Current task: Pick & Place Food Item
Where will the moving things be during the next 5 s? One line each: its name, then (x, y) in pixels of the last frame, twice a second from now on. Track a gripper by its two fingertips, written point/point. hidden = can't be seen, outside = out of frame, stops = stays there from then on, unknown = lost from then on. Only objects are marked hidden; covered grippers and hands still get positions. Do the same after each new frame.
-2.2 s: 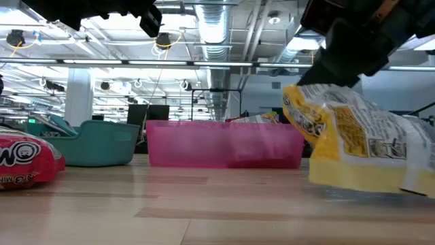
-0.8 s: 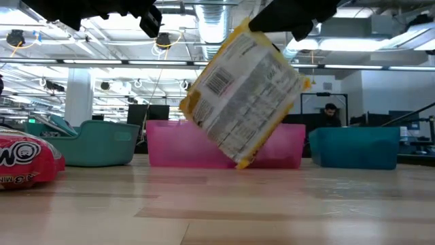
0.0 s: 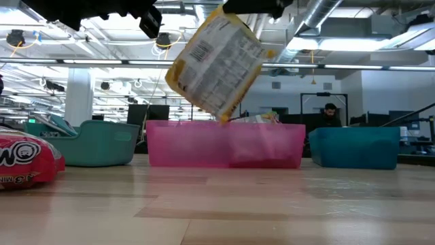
yellow ramen packet: (217, 65) (215, 70) (221, 71) (214, 86) (211, 94) (208, 101) (205, 104) (208, 103) (210, 113) (205, 117) (202, 118)
robot's right gripper: (226, 12)/(226, 12) (225, 24)/(225, 24) (223, 25)/(223, 25) (217, 44)/(217, 44) (216, 46)/(216, 46) (206, 69)/(206, 69) (204, 67)/(204, 67) (211, 63)/(211, 63) (201, 77)/(201, 77) stops

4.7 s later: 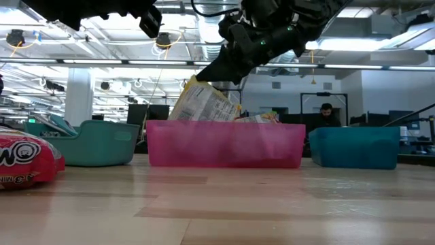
yellow ramen packet: (202, 117) (203, 118) (198, 123) (198, 123) (198, 123) (198, 123) (198, 124) (199, 129) (200, 135) stops
robot's left gripper: outside outside outside outside (172, 6)/(170, 4) (184, 77)/(184, 77) (185, 88)/(185, 88) (189, 108)/(189, 108) (188, 111)/(188, 111) (187, 112)/(187, 112) (186, 73)/(186, 73)
robot's right gripper: (197, 78)/(197, 78) (198, 78)/(198, 79) (203, 80)/(204, 82) (215, 64)/(215, 64) (228, 89)/(228, 89) (235, 81)/(235, 81) (249, 81)/(249, 81) (246, 76)/(246, 76) stops

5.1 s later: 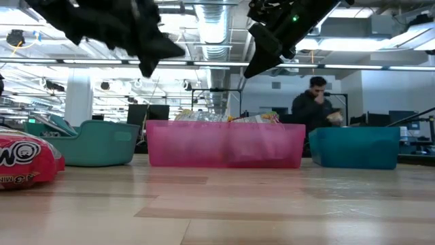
red ramen packet: (10, 158) (10, 158) (10, 158) (10, 158) (10, 158) (12, 158) (17, 159) (22, 160) (25, 160) stops
robot's left gripper: (185, 56)/(185, 56) outside outside (66, 57)/(66, 57) (7, 94)/(7, 94) outside outside outside (57, 121)/(57, 121) outside outside

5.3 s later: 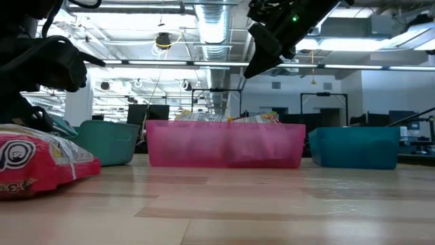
robot's left gripper: outside (26, 143)/(26, 143) outside outside outside outside outside outside outside outside outside

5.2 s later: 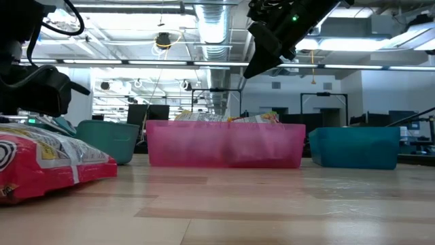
red ramen packet: (31, 163) (33, 163) (49, 158) (46, 109) (79, 78) (164, 63) (182, 57) (190, 72) (190, 73) (190, 72) (192, 69)
robot's left gripper: outside outside outside outside outside (152, 2)/(152, 2) (177, 16)/(177, 16) (184, 33)/(184, 33) (184, 34)/(184, 34) (184, 34)/(184, 34) (186, 29)/(186, 29)
robot's right gripper: (246, 77)/(246, 77) (246, 77)/(246, 77) (246, 77)/(246, 77) (246, 77)/(246, 77) (246, 77)/(246, 77) (246, 77)/(246, 77) (245, 75)/(245, 75) (242, 72)/(242, 72) (231, 54)/(231, 54) (225, 44)/(228, 46) (219, 45)/(227, 50)

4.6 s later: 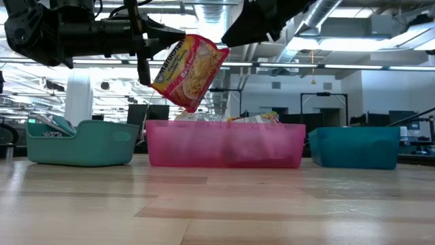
red ramen packet: (190, 72) (192, 69) (192, 68) (191, 68) (190, 67) (191, 69) (191, 71) (195, 72) (198, 71) (204, 68) (211, 71)
robot's left gripper: (184, 34)/(184, 34) (186, 29)/(186, 29) (186, 28)/(186, 28) (186, 27)/(186, 27) (186, 27)/(186, 27) (186, 27)/(186, 27) (187, 35)/(186, 27) (187, 42)/(186, 21) (189, 42)/(186, 18) (189, 37)/(182, 10) (187, 34)/outside
robot's right gripper: (224, 42)/(228, 45) (219, 46)/(227, 51) (219, 46)/(225, 51) (220, 50)/(224, 53) (220, 56)/(220, 56) (218, 52)/(218, 52) (218, 53)/(218, 53) (221, 56)/(221, 56) (223, 55)/(223, 55) (229, 44)/(229, 44) (233, 49)/(233, 49)

